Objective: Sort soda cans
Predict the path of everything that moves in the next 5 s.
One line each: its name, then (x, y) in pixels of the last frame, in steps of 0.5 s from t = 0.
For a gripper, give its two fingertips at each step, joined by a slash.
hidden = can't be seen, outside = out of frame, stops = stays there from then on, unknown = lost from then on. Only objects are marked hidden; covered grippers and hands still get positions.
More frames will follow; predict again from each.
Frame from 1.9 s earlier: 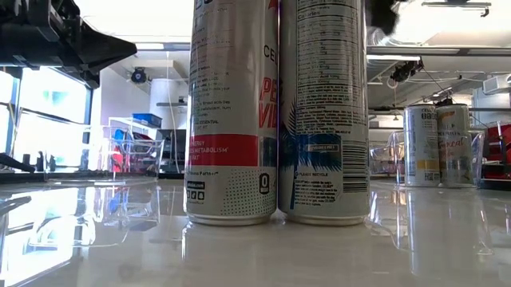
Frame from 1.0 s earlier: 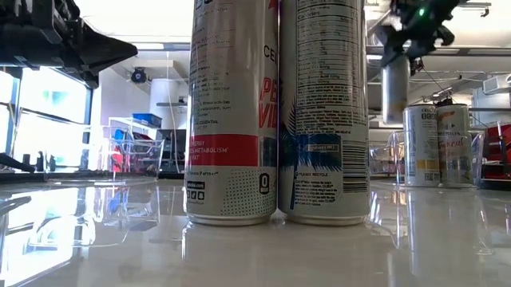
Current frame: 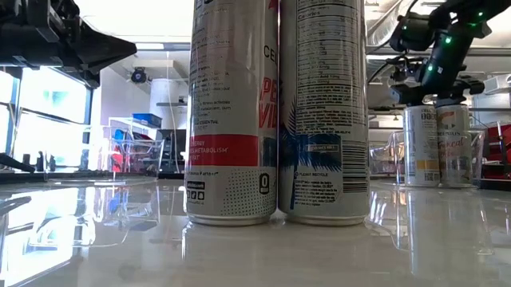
robot's left gripper: (137, 48)/(137, 48) (137, 48)/(137, 48) (137, 48)/(137, 48) (137, 49)/(137, 49) (137, 49)/(137, 49) (137, 40)/(137, 40) (137, 42)/(137, 42) (139, 33)/(139, 33) (139, 34)/(139, 33) (142, 59)/(142, 59) (145, 59)/(145, 59)
robot's right gripper: (413, 123)/(433, 120) (409, 122)/(434, 120) (416, 110)/(442, 110) (390, 81)/(412, 88) (332, 37)/(341, 55) outside/(299, 5) (279, 33)/(286, 51) (263, 48)/(273, 65) (252, 70)/(263, 83) (293, 44)/(298, 55) (310, 45)/(310, 59)

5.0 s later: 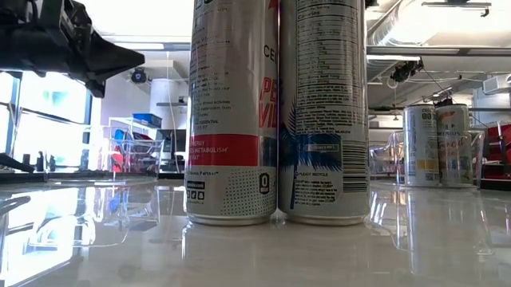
robot's left gripper: (145, 59)/(145, 59) (152, 57)/(152, 57) (157, 42)/(157, 42) stops
robot's right gripper: (310, 45)/(310, 59) (291, 70)/(294, 85) (287, 85)/(287, 100) (281, 99)/(281, 110) (320, 83)/(319, 92) (356, 90)/(353, 101) (337, 11)/(330, 34) (286, 63)/(272, 67) (274, 100)/(252, 104) (263, 108)/(248, 111) (289, 79)/(284, 84)

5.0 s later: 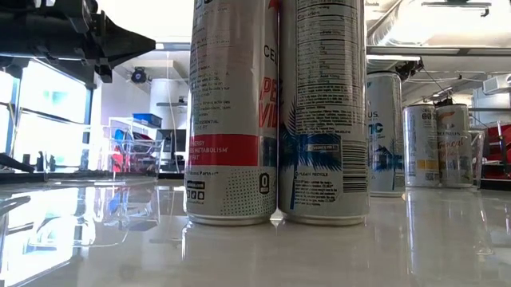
white can with blue mountain design: (382, 134) (382, 134) (382, 134) (382, 134) (382, 134) (382, 134) (382, 134) (382, 134) (382, 134) (380, 129) (425, 75)
slim white soda can: hidden (370, 86) (393, 124) hidden hidden hidden hidden hidden hidden hidden (407, 147)
robot's right gripper: (289, 79)/(284, 84) (364, 64)/(370, 65) (385, 106)/(394, 106) (392, 119)/(401, 119) (395, 120)/(406, 120) (380, 92)/(392, 93) (359, 38)/(356, 58) (378, 38)/(358, 63) (371, 58)/(353, 83) (372, 89)/(351, 105) (374, 10)/(360, 35)

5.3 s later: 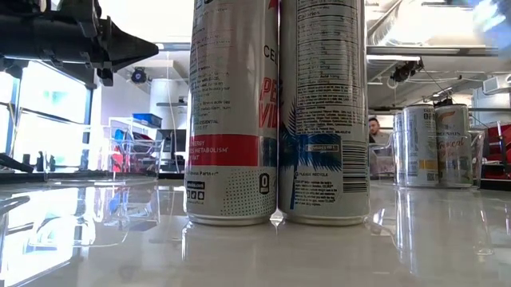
white can with blue palm design: (323, 96) (323, 96) (323, 96) (323, 96) (324, 96) (325, 96) (324, 96) (320, 97) (335, 84) (425, 26) (505, 20)
robot's right gripper: outside outside outside outside outside outside/(306, 1) outside/(295, 42) outside/(311, 50) (325, 11)/(317, 42) outside outside

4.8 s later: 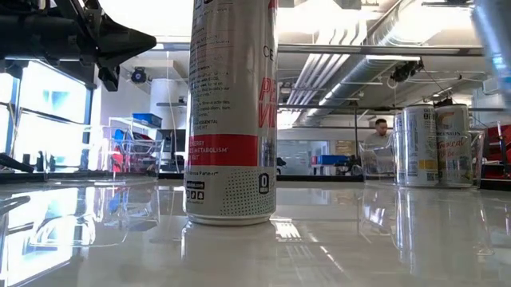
robot's left gripper: (157, 41)/(157, 41) (157, 42)/(157, 42) (158, 43)/(158, 43) (161, 47)/(161, 47) (161, 46)/(160, 46) (161, 46)/(160, 46) (160, 44)/(160, 44) (172, 30)/(172, 30) (206, 49)/(209, 47) (199, 114)/(204, 116) (201, 132)/(205, 137)
robot's right gripper: outside/(509, 14) outside outside outside outside outside outside outside outside (344, 68)/(346, 78) (333, 59)/(338, 75)

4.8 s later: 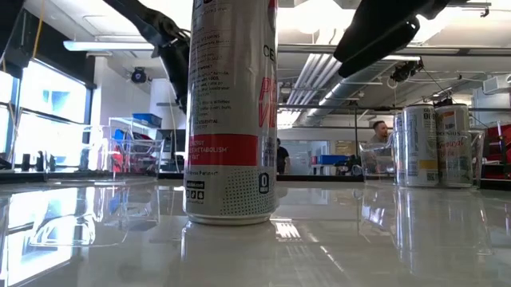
white can with blue palm design: hidden hidden hidden hidden (183, 114) (139, 83) (154, 61) (228, 58) (303, 56) (335, 108) (345, 117)
robot's left gripper: (199, 128)/(202, 132) (203, 131)/(208, 135) (209, 128)/(212, 133) (210, 134)/(212, 138) (195, 118)/(198, 120) (133, 50)/(143, 50) (112, 42)/(123, 39) (204, 23)/(209, 3) (304, 37)/(310, 19) (334, 71)/(349, 57) (334, 64)/(347, 40)
robot's right gripper: (335, 61)/(340, 76) (331, 57)/(338, 74) (332, 58)/(338, 75) (331, 58)/(338, 74) (330, 58)/(337, 74) (328, 54)/(335, 67) (340, 40)/(343, 49) outside outside outside outside/(387, 12)

